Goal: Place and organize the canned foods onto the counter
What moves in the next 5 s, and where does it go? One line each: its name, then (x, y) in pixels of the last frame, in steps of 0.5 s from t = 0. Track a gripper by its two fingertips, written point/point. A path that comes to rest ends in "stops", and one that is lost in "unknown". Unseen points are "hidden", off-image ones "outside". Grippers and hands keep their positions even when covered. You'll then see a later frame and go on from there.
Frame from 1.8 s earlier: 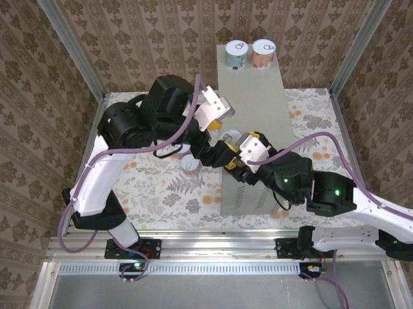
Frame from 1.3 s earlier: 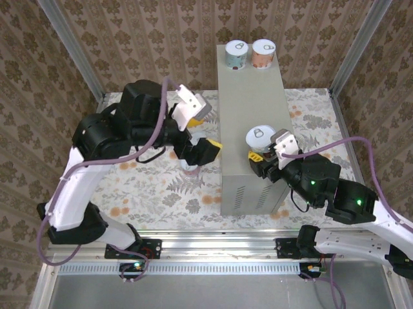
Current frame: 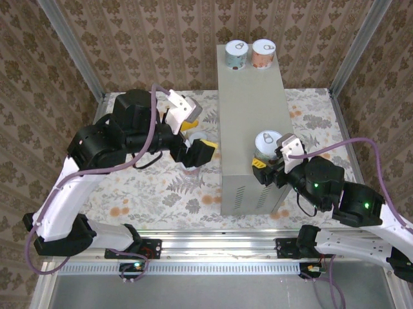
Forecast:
light blue coconut can: (268, 147) (267, 141) (267, 114) (267, 87) (266, 80) (265, 78) (265, 78) (267, 75) (268, 71) stops
robot's left gripper: (198, 125)/(216, 147) (195, 126)/(214, 149) (191, 129)/(210, 150) (191, 130)/(210, 151) (195, 129)/(214, 150) (198, 129)/(217, 150) (199, 131)/(217, 152) (197, 131)/(215, 152) stops
robot's right gripper: (255, 158)/(278, 143) (256, 153)/(277, 140) (255, 123)/(277, 115) (256, 95)/(277, 90) (253, 86)/(275, 82) (254, 90)/(278, 86) (257, 90)/(279, 87) (258, 85)/(279, 83) (258, 81)/(278, 78) (257, 79)/(278, 76) (254, 79)/(278, 76)

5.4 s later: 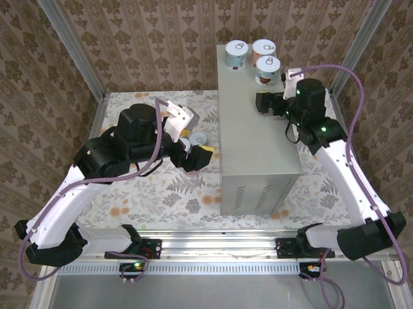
robot's left gripper: (192, 130)/(212, 151) (179, 127)/(203, 143) (145, 133)/(172, 137) (148, 142)/(172, 143) (163, 128)/(186, 134) (195, 124)/(217, 137) (202, 127)/(224, 142) (203, 127)/(225, 142) (203, 127)/(225, 142) (201, 126)/(223, 140) (180, 128)/(204, 142)
robot's right gripper: (261, 93)/(288, 90) (275, 115)/(303, 112) (284, 134)/(313, 131) (285, 127)/(315, 126) (293, 87)/(320, 92) (285, 79)/(310, 83) (283, 76)/(307, 80) (282, 76)/(307, 80) (283, 73)/(307, 77) (285, 71)/(309, 76) (286, 91)/(316, 89)

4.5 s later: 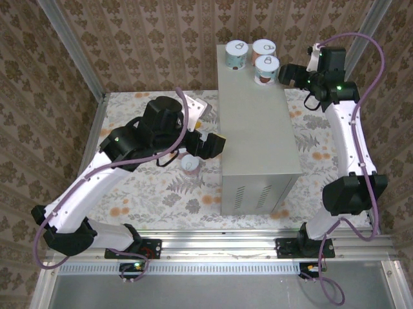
pink can: (190, 165) (190, 165) (190, 165) hidden hidden hidden hidden hidden (205, 138) (227, 135) (242, 133)
robot's left gripper: (201, 125)/(223, 140) (179, 128)/(204, 142) (159, 146)/(184, 151) (169, 165)/(193, 167) (176, 166)/(198, 166) (181, 166)/(200, 166) (180, 163)/(196, 163) (179, 149)/(196, 153) (191, 130)/(208, 144) (222, 127)/(236, 144) (234, 125)/(249, 143)
robot's right gripper: (285, 71)/(309, 76) (285, 92)/(315, 90) (241, 156)/(262, 135) (223, 180)/(241, 151) (221, 181)/(240, 151) (222, 179)/(242, 149) (225, 176)/(246, 148) (246, 155)/(275, 133) (272, 142)/(307, 128) (282, 152)/(315, 137) (276, 163)/(306, 145)

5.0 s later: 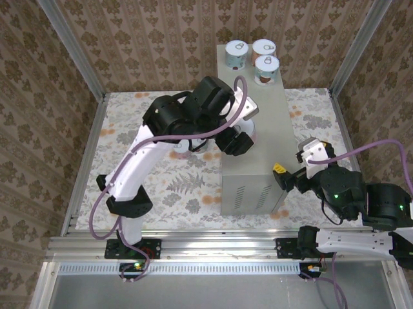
pink can: (242, 133) (245, 132) (245, 132) (245, 132) (241, 122) (239, 100) (238, 82) (238, 74) stops
robot's left gripper: (234, 125)/(249, 143) (240, 122)/(257, 144) (226, 127)/(244, 152) (231, 122)/(249, 145) (231, 114)/(246, 131) (223, 93)/(240, 107) (226, 76)/(243, 88) (228, 68)/(244, 80) (228, 68)/(245, 78) (229, 72)/(245, 82) (229, 72)/(245, 82)
robot's right gripper: (276, 163)/(306, 145) (276, 164)/(305, 146) (268, 168)/(295, 148) (263, 172)/(288, 150) (265, 172)/(290, 151) (269, 169)/(295, 150) (273, 166)/(300, 149) stops

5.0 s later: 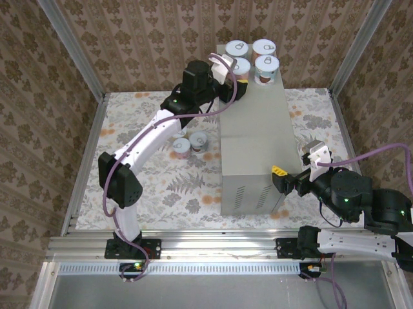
robot's left gripper: (229, 72)/(245, 82) (229, 72)/(245, 82) (228, 71)/(247, 83) (218, 80)/(239, 93) (185, 106)/(209, 117) (170, 140)/(194, 147) (171, 154)/(193, 158) (172, 156)/(191, 158) (177, 150)/(193, 153) (179, 144)/(195, 149) (177, 147)/(192, 151)
robot's right gripper: (273, 166)/(301, 149) (273, 166)/(301, 149) (274, 166)/(302, 149) (274, 166)/(301, 149) (261, 160)/(289, 141) (225, 161)/(250, 137) (207, 171)/(229, 145) (209, 175)/(231, 150) (213, 176)/(235, 151) (218, 178)/(240, 154) (221, 176)/(243, 153)

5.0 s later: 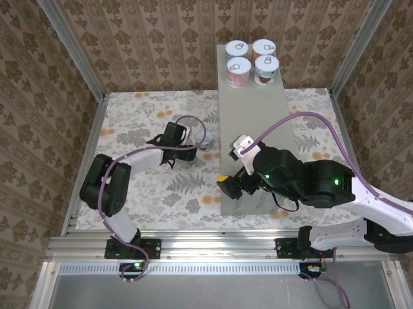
pink can: (185, 145) (179, 154) (177, 155) (183, 151) (194, 147) (215, 143) (236, 140) (246, 140) stops
robot's left gripper: (177, 147)/(192, 151) (172, 156)/(187, 161) (169, 152)/(186, 160) (175, 147)/(191, 160) (185, 142)/(199, 158) (206, 137)/(220, 155) (229, 132)/(243, 150) (239, 132)/(252, 149) (240, 130)/(255, 151) (227, 122)/(245, 149) (193, 134)/(211, 163)
robot's right gripper: (221, 176)/(243, 153) (221, 180)/(242, 156) (233, 194)/(249, 165) (240, 200)/(256, 170) (237, 180)/(261, 154) (247, 174)/(273, 149) (263, 174)/(288, 152) (266, 177)/(291, 156) (267, 178)/(292, 156) (259, 175)/(285, 154) (241, 170)/(269, 150)

